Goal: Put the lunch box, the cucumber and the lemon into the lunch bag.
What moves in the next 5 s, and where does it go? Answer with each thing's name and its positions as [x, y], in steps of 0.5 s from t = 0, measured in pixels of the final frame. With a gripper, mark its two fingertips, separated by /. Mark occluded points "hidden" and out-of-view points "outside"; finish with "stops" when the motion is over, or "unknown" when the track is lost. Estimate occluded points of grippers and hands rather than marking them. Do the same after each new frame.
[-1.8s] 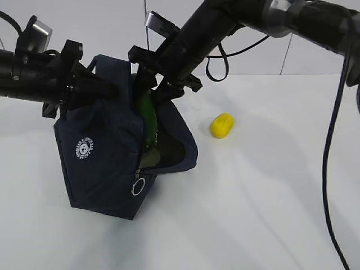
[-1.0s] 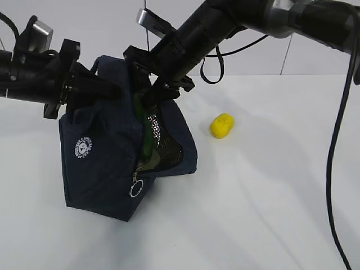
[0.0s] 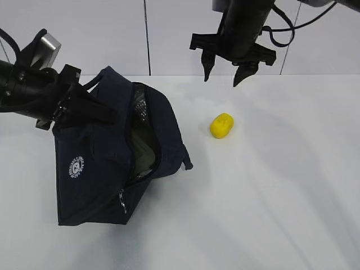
yellow lemon: [222, 125] [222, 125] [222, 125] [222, 125] [222, 125] [222, 125] [222, 126] [221, 110] [196, 83] [154, 69] [145, 81]
robot's left gripper: [115, 120]/[115, 120] [115, 121]/[115, 121] [115, 122]/[115, 122] [115, 122]/[115, 122] [115, 122]/[115, 122] [115, 122]/[115, 122] [115, 122]/[115, 122] [115, 122]/[115, 122] [115, 123]/[115, 123] [113, 119]/[113, 119] [104, 112]/[104, 112]
robot's right gripper: [209, 79]/[233, 84] [208, 101]/[237, 109] [211, 113]/[239, 121] [209, 122]/[236, 130] [208, 120]/[233, 128] [210, 120]/[233, 127] [214, 122]/[230, 127] [215, 120]/[231, 124] [195, 73]/[211, 78] [145, 61]/[160, 70] [141, 62]/[158, 70]

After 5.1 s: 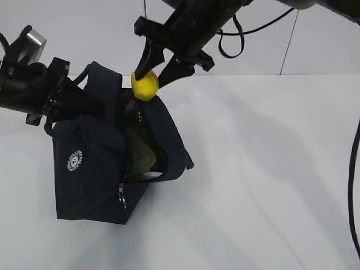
navy lunch bag: [114, 145] [114, 146] [114, 146] [114, 146] [114, 146] [114, 147] [115, 149] [115, 151] [119, 150] [148, 142] [164, 140]
yellow lemon: [145, 85] [130, 119] [144, 148] [150, 157] [150, 157] [151, 160] [152, 165] [153, 168] [152, 165] [163, 170] hidden
pale green lunch box: [136, 153] [135, 154] [135, 156] [134, 156] [134, 156] [135, 157] [136, 158] [137, 159] [138, 157] [160, 145] [174, 140]
robot's left gripper: [103, 112]/[103, 112] [105, 114]/[105, 114] [105, 114]/[105, 114] [105, 114]/[105, 114] [105, 114]/[105, 114] [106, 115]/[106, 115] [107, 114]/[107, 114] [108, 113]/[108, 113] [108, 113]/[108, 113] [140, 111]/[140, 111] [169, 114]/[169, 114]
robot's right gripper: [139, 82]/[156, 89] [120, 108]/[138, 113] [134, 108]/[157, 110] [170, 82]/[190, 91] [163, 109]/[178, 117] [163, 115]/[174, 120] [172, 124]/[179, 126] [174, 148]/[181, 152] [175, 139]/[175, 139] [188, 117]/[188, 117] [201, 104]/[201, 104]

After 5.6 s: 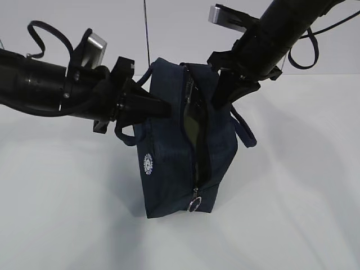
navy lunch bag: [184, 138] [192, 132] [189, 134] [190, 135] [191, 135] stops
pale green lunch box: [191, 134] hidden [192, 128] hidden hidden [201, 135] stops
robot's left gripper: [170, 115]/[170, 115] [183, 103]/[183, 103] [171, 111]/[171, 111] [168, 110]/[168, 110] [157, 111]/[167, 103] [140, 75]/[151, 74] [133, 99]/[143, 107] [97, 114]/[104, 131] outside outside [64, 120]/[79, 126]
robot's right gripper: [216, 105]/[216, 105] [217, 105]/[217, 105] [209, 97]/[209, 97] [199, 97]/[213, 98] [214, 68]/[230, 67] [235, 38]/[252, 36] [249, 65]/[266, 61] [272, 88]/[291, 81] [281, 76]/[300, 67] [300, 84]/[320, 74] [295, 128]/[313, 118]

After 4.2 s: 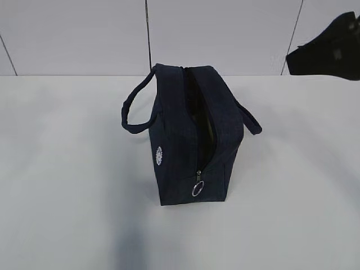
navy lunch bag: [194, 135] [194, 135] [194, 135] [194, 135] [197, 133] [199, 132] [199, 133] [199, 133] [201, 134] [202, 133] [202, 131]
pale green lunch box: [202, 135] [202, 135] [202, 135] [202, 135] [208, 135] [213, 135] hidden hidden hidden hidden hidden
robot's left gripper: outside [6, 97]/[19, 107] [103, 139]/[116, 144] [154, 133]/[167, 137] [175, 133]/[187, 136] [182, 126]/[192, 126] [187, 129]/[187, 129] [189, 130]/[189, 130] [192, 133]/[192, 133] stops
robot's right gripper: [290, 65]/[310, 56] [306, 98]/[326, 87] [280, 149]/[297, 136] [244, 173]/[257, 157] [229, 193]/[241, 178] [229, 201]/[239, 181] [225, 217]/[233, 196] [206, 209]/[211, 190] [198, 204]/[203, 186] [198, 199]/[203, 182] [203, 194]/[208, 178]

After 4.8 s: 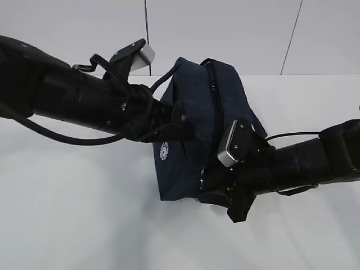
robot's right gripper: [199, 195]/[205, 178] [202, 191]/[207, 179] [190, 190]/[195, 176] [190, 193]/[197, 179] [188, 201]/[195, 188] [189, 196]/[194, 187] [190, 194]/[195, 185] [191, 191]/[195, 182] [193, 190]/[197, 181] [196, 185]/[196, 185] [205, 191]/[205, 191]

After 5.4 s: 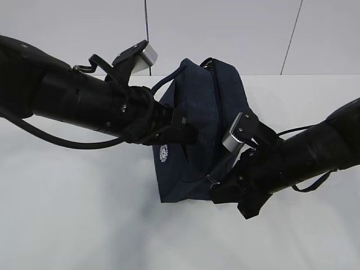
navy lunch bag: [202, 131] [201, 132] [200, 132] [197, 132] [195, 134] [195, 134] [192, 134] stops
robot's left gripper: [195, 137]/[195, 137] [195, 137]/[195, 137] [194, 138]/[194, 138] [192, 137]/[192, 137] [192, 135]/[192, 135] [192, 132]/[192, 132] [187, 136]/[187, 136] [181, 125]/[182, 125] [181, 126]/[182, 126] [181, 128]/[182, 128] [180, 131]/[180, 131]
robot's right gripper: [211, 197]/[211, 197] [214, 181]/[214, 181] [221, 162]/[221, 162] [227, 127]/[227, 127] [225, 100]/[225, 100] [223, 99]/[223, 99] [216, 88]/[216, 88] [208, 76]/[208, 76] [194, 61]/[194, 61] [183, 47]/[183, 47] [178, 51]/[178, 51]

